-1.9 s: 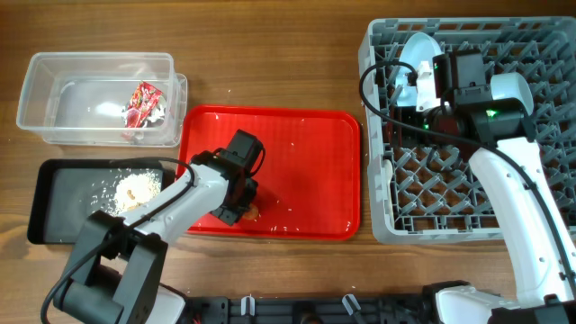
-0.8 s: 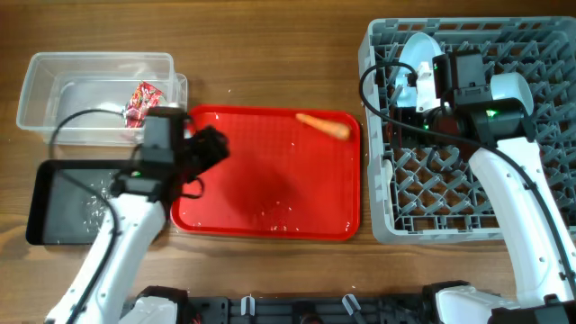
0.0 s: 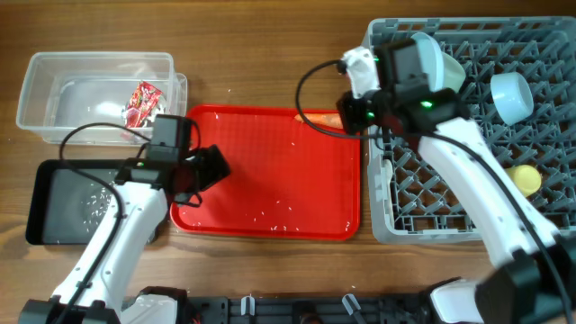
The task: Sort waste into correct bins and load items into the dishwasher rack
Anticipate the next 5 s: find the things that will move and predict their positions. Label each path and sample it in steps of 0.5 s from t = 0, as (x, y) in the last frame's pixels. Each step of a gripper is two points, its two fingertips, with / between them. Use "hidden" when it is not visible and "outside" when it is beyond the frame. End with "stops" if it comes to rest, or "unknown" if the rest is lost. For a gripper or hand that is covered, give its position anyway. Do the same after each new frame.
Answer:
orange carrot: (324, 121) (321, 133) (317, 149) (319, 150) (324, 149) (246, 142) (225, 131) (224, 130) (224, 119) (223, 124) (215, 150)
robot's left gripper: (197, 185)/(227, 166) (190, 189)/(220, 167) (190, 188)/(221, 166) (190, 188)/(221, 166) (190, 187)/(221, 164) (189, 185)/(221, 162) (203, 129)/(234, 112) (219, 141)/(228, 108) (214, 133)/(219, 108) (215, 127)/(218, 114) (209, 150)/(212, 144)
robot's right gripper: (338, 104)/(338, 104) (341, 113)/(341, 113) (337, 136)/(343, 135) (315, 173)/(318, 171) (333, 146)/(337, 145) (311, 174)/(313, 173) (375, 125)/(413, 119) (380, 126)/(419, 122) stops

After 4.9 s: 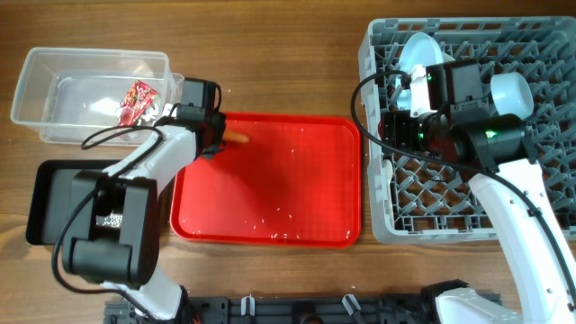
orange carrot: (221, 134) (195, 191) (142, 203) (108, 214) stops
robot's left gripper: (214, 134)/(216, 128) (182, 185)/(187, 179) (92, 209)/(93, 202) (91, 217)/(98, 194) (162, 194)/(207, 183) (136, 204)/(188, 199) (142, 221)/(192, 215) (142, 221)/(192, 215) (142, 221)/(192, 215) (142, 221)/(192, 215) (138, 174)/(185, 170)
robot's right gripper: (381, 128)/(419, 124) (381, 128)/(419, 124) (381, 128)/(419, 124) (380, 128)/(419, 123) (362, 143)/(405, 140) (402, 175)/(453, 170) (408, 182)/(460, 176) (415, 161)/(467, 155) (406, 167)/(455, 162) stops

